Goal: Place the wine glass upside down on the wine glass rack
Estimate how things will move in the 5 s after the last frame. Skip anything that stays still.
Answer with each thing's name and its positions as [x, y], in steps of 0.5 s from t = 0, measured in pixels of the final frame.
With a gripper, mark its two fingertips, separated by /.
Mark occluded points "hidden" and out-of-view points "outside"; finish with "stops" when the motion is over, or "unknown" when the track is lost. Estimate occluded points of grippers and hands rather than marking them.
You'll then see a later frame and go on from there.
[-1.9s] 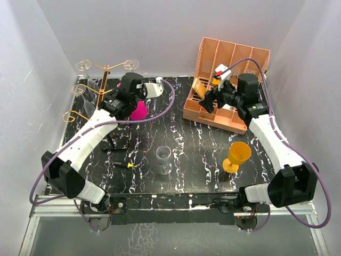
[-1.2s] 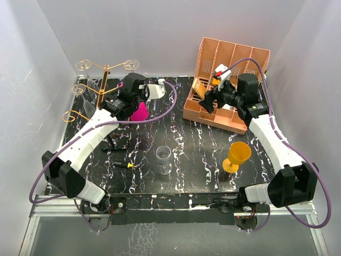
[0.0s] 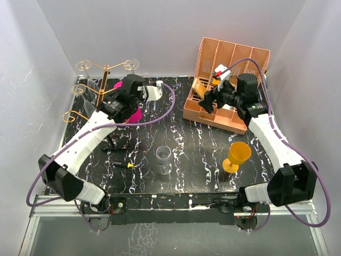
robot's left gripper: [123, 88]/[124, 88] [122, 90]/[122, 90] [122, 90]/[122, 92] [121, 91]/[122, 94] [121, 90]/[123, 96] [117, 84]/[123, 102] [117, 81]/[127, 101] [94, 71]/[115, 86] [69, 68]/[95, 77] stops
robot's right gripper: [199, 102]/[211, 90] [199, 103]/[211, 91] [199, 103]/[211, 90] [199, 102]/[212, 90] [199, 103]/[212, 91] [198, 105]/[210, 93] [196, 104]/[207, 91] [169, 133]/[173, 116] [163, 153]/[164, 137] [162, 151]/[162, 142] [162, 148]/[162, 146]

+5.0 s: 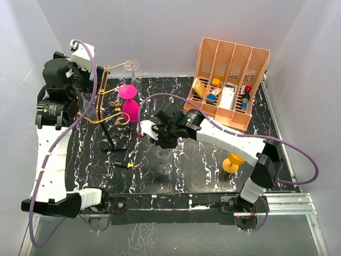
clear wine glass: [164, 159] [168, 141] [181, 102] [194, 86] [189, 60] [184, 58] [173, 63] [166, 72] [167, 72] [166, 72] [161, 73]
robot's left gripper: [67, 69]/[93, 77] [75, 70]/[100, 79] [87, 75]/[111, 82] [98, 76]/[119, 82] [103, 73]/[123, 77] [109, 67]/[127, 70] [120, 69]/[134, 67] [139, 77]/[147, 75] [142, 79]/[146, 78] [144, 80]/[145, 80] [140, 81]/[141, 81]
robot's right gripper: [162, 148]/[162, 146] [170, 127]/[170, 125] [191, 91]/[193, 90] [209, 75]/[210, 74] [206, 50]/[207, 49] [200, 50]/[202, 49] [190, 54]/[191, 53] [182, 63]/[183, 62] [182, 63]/[183, 62] [183, 62]/[184, 61] [184, 66]/[191, 60]

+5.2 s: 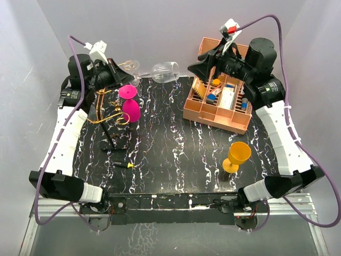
clear wine glass: [158, 74] [147, 82] [129, 107] [108, 129] [94, 137] [89, 134] [85, 131] [83, 129] [80, 129] [78, 129] [79, 132]
robot's left gripper: [134, 77]/[134, 77] [118, 73]/[118, 73] [106, 98]/[107, 99] [83, 117]/[84, 118] [62, 123]/[63, 124] [61, 115]/[62, 116] [71, 110]/[72, 111] [70, 108]/[71, 108] [66, 108]/[67, 109] [62, 110]/[62, 110] [63, 112]/[64, 113]
robot's right gripper: [188, 66]/[198, 57] [197, 71]/[209, 63] [199, 73]/[212, 64] [198, 75]/[211, 66] [198, 76]/[210, 66] [198, 79]/[210, 69] [198, 79]/[210, 69] [197, 80]/[210, 70] stops

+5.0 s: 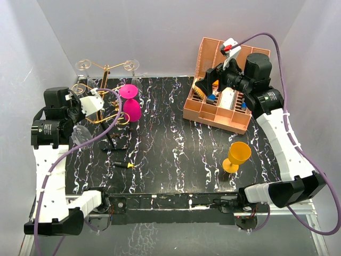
yellow wine glass: [237, 156] [237, 156] [237, 156] [237, 156] [237, 156] [237, 156] [237, 156] [237, 156] [237, 156] [237, 156] [233, 144]
robot's left gripper: [64, 112]/[64, 112] [69, 112]/[69, 112] [69, 114]/[70, 114] [72, 114]/[73, 116] [74, 112]/[77, 116] [76, 110]/[83, 117] [77, 94]/[93, 105] [68, 84]/[93, 89] [71, 86]/[95, 89] stops
robot's right gripper: [196, 82]/[212, 70] [196, 83]/[212, 71] [196, 83]/[212, 71] [196, 85]/[211, 73] [195, 85]/[211, 73] [195, 85]/[211, 73] [204, 91]/[221, 77] [229, 114]/[249, 104] [242, 140]/[258, 133] [245, 148]/[249, 147] [243, 140]/[245, 139]

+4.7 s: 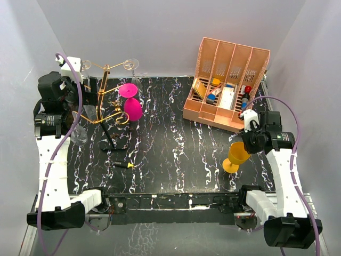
yellow wine glass: [237, 156] [231, 136] [218, 91] [189, 69] [178, 70] [177, 71] [177, 73] [177, 76] [170, 81] [162, 101] [148, 111]
robot's left gripper: [72, 87]/[96, 90] [70, 83]/[95, 87] [89, 63]/[110, 67] [130, 66]/[147, 69] [142, 77]/[155, 74] [150, 79]/[155, 78] [153, 80]/[156, 79] [155, 80]/[156, 80] [147, 77]/[147, 77] [139, 84]/[139, 85] [131, 91]/[131, 91]
robot's right gripper: [245, 148]/[248, 147] [241, 128]/[242, 127] [232, 81]/[233, 81] [202, 63]/[203, 62] [192, 63]/[193, 63] [192, 63]/[193, 63] [191, 64]/[192, 63] [190, 67]/[191, 67] [189, 72]/[199, 63] [201, 73]/[216, 62] [203, 79]/[219, 69]

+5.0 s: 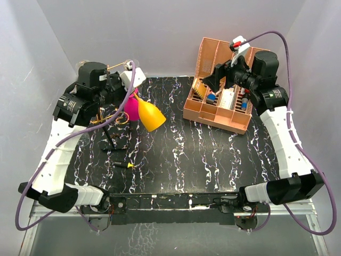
yellow wine glass: [148, 111] [139, 122] [126, 134] [115, 135] [112, 132] [115, 130] [119, 131] [121, 132] [123, 133] [125, 135] [124, 137]
robot's left gripper: [131, 91]/[131, 91] [126, 101]/[126, 102] [119, 112]/[119, 113] [108, 110]/[109, 111] [108, 109]/[108, 110] [112, 107]/[112, 108] [116, 108]/[117, 109] [119, 109]/[119, 110] [123, 111]/[123, 111] [124, 113]/[124, 113] [122, 114]/[122, 115]

